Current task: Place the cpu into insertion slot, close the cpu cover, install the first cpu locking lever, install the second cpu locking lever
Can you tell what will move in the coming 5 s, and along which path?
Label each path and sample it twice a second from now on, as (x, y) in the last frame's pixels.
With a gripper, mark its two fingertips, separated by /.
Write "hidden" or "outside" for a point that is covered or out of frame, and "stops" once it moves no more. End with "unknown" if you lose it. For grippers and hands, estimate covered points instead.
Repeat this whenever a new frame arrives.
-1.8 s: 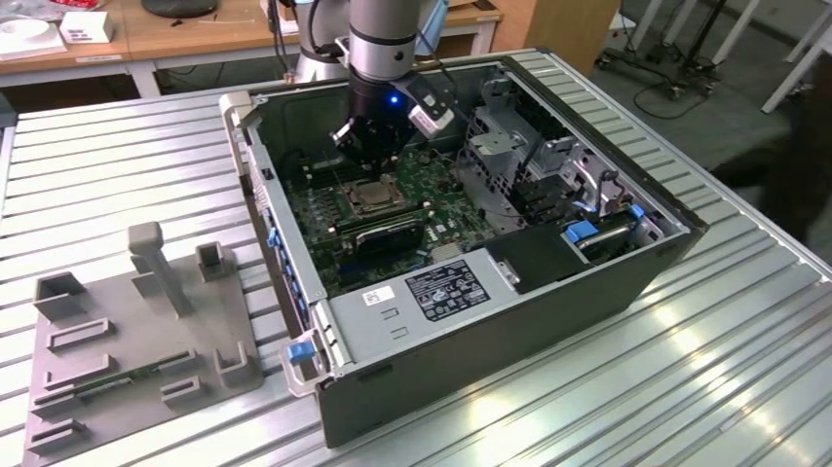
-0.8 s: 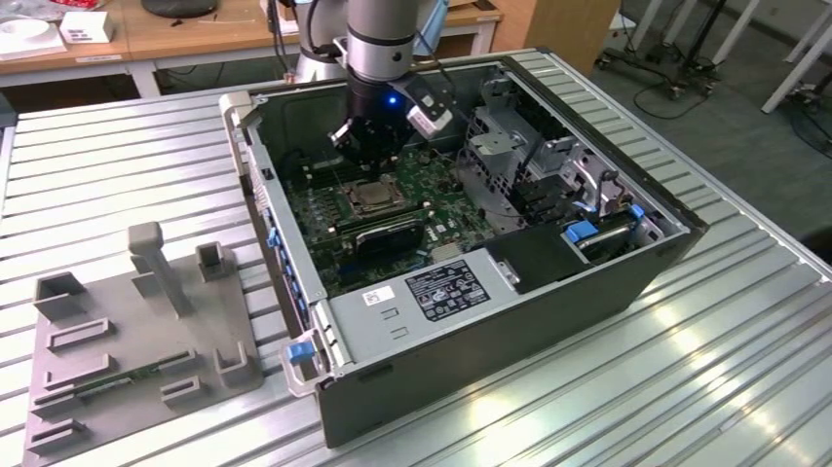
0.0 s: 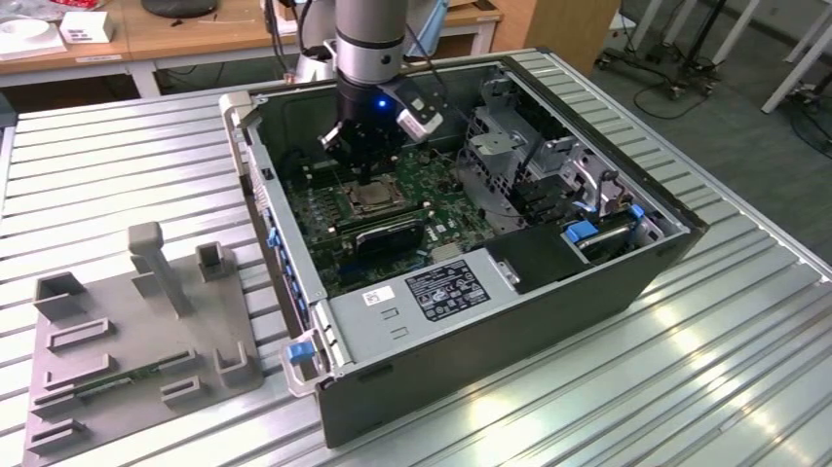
gripper: (365, 185)/(365, 185) (361, 186)/(361, 186) (359, 190)/(359, 190) (359, 192)/(359, 192) (359, 192)/(359, 193) (359, 195)/(359, 195) stops

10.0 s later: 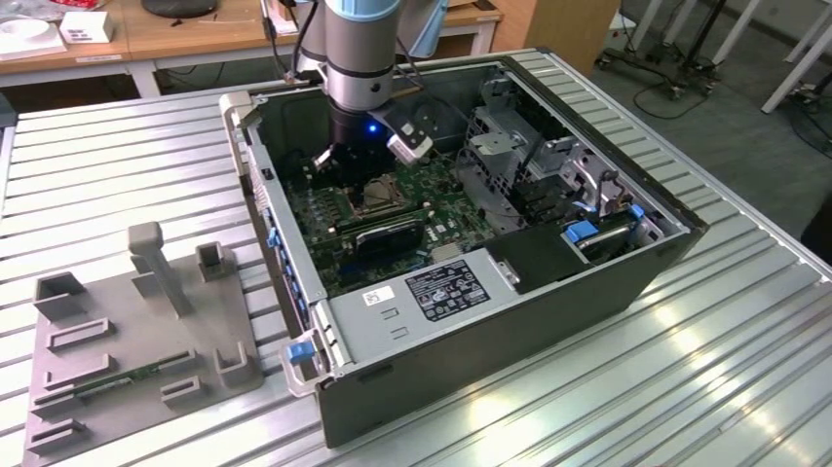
gripper: (359, 203)/(358, 203) (359, 202)/(358, 202) (359, 200)/(358, 200) (359, 196)/(358, 196) (359, 192)/(358, 192) (359, 192)/(358, 192) (363, 191)/(363, 191) (370, 189)/(370, 189) (377, 188)/(376, 188) stops

